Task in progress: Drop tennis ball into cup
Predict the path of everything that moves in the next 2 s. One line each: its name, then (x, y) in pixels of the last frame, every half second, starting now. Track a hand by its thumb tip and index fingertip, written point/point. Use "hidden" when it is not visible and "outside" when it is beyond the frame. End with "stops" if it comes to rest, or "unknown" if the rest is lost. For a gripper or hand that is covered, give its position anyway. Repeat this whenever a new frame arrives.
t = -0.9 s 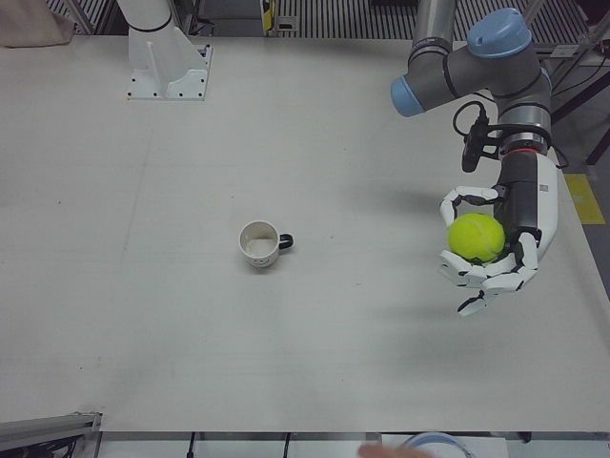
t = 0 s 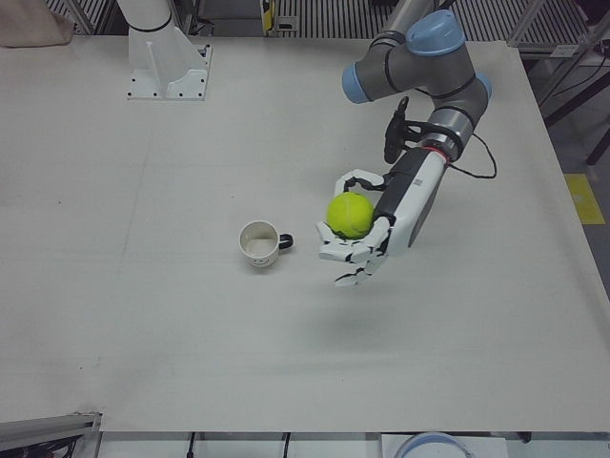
yellow tennis ball: (350, 216) (308, 213) (266, 210) (253, 220) (257, 237)
white robot hand: (337, 198)/(319, 224) (298, 196)/(273, 233) (259, 195)/(226, 241) (258, 199)/(228, 253) (278, 207)/(256, 267)

